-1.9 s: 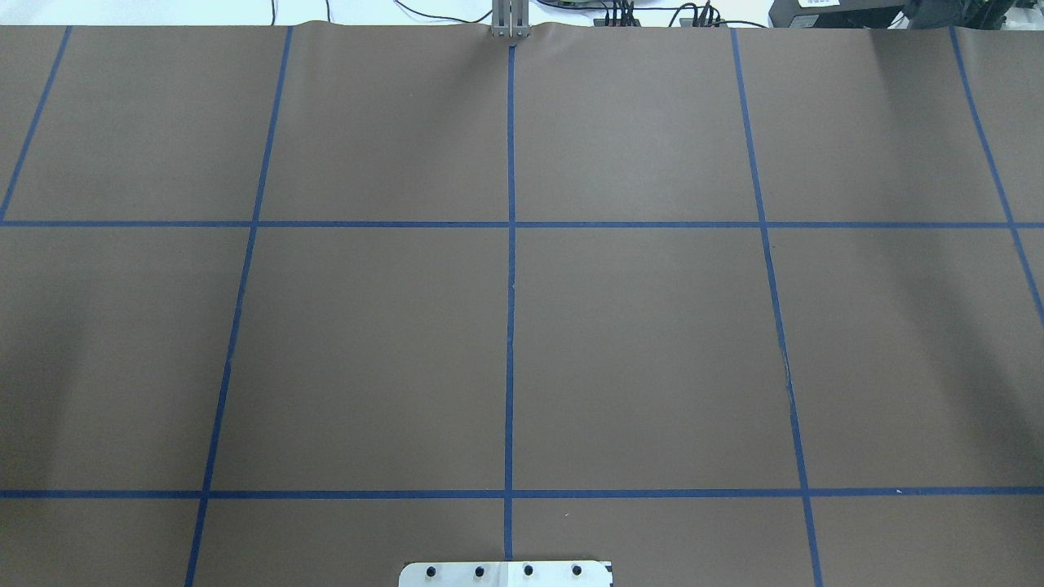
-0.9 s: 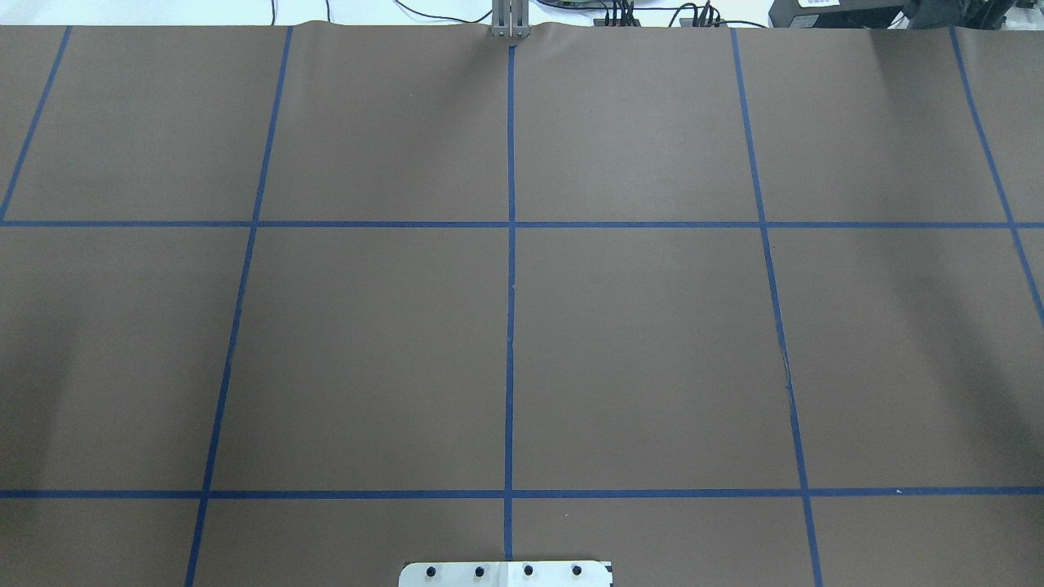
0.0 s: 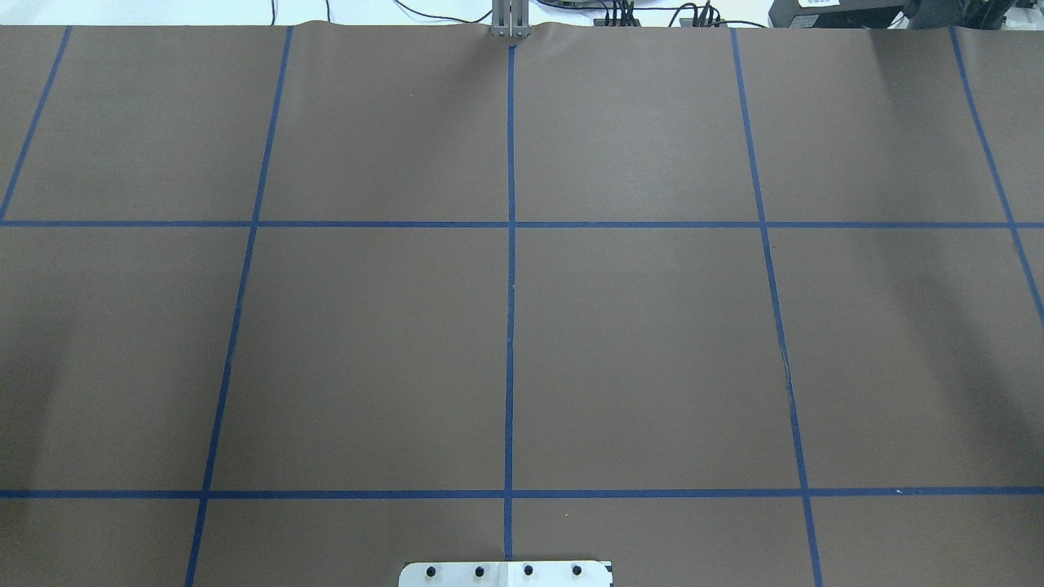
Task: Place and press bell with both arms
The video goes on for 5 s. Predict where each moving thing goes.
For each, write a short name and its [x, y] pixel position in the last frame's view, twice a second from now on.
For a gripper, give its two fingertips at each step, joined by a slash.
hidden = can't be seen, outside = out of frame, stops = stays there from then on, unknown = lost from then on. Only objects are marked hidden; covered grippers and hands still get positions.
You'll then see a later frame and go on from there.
light blue bell: hidden hidden hidden hidden hidden [93, 406] [223, 334] [369, 283] [468, 254] [498, 264] [507, 271]
robot's left gripper: outside outside outside outside outside/[4, 541] [79, 455]/[122, 456] [218, 357]/[263, 355] [365, 295]/[409, 292] [463, 284]/[505, 281] [488, 291]/[528, 287] [496, 302]/[537, 299]

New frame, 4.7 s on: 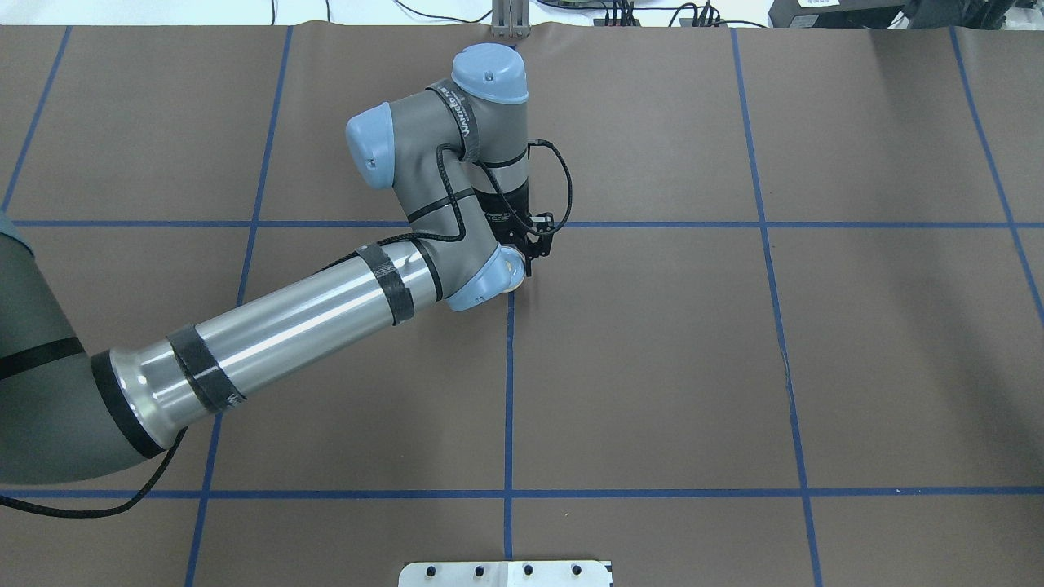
robot's left gripper: [492, 299]/[533, 296] [491, 298]/[544, 295] [489, 282]/[546, 277] [430, 225]/[493, 220] [289, 204]/[353, 207] [118, 203]/[179, 219] outside/[8, 251] outside outside stops
robot's right gripper: outside outside outside outside [969, 158]/[1027, 144] [788, 143]/[851, 137] [607, 191]/[674, 183] [489, 210]/[557, 205] [464, 220]/[521, 214] [506, 233]/[510, 232] [513, 250]/[513, 250]

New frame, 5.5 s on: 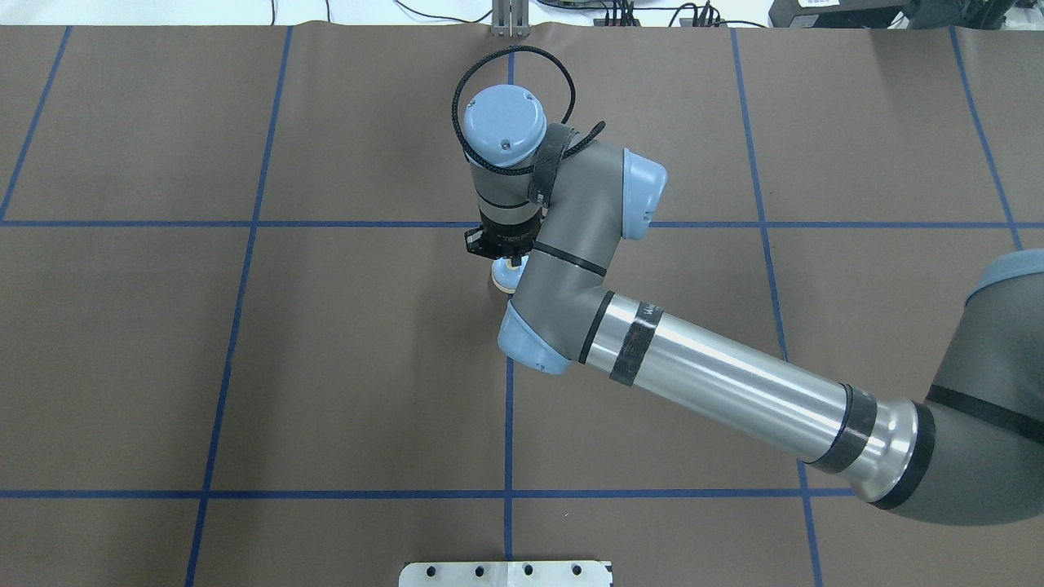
robot's right gripper: [515, 260]/[515, 260] [514, 260]/[514, 260] [505, 240]/[522, 237] [539, 201]/[597, 195] [681, 141]/[740, 131] [908, 104]/[962, 91] outside outside outside outside outside

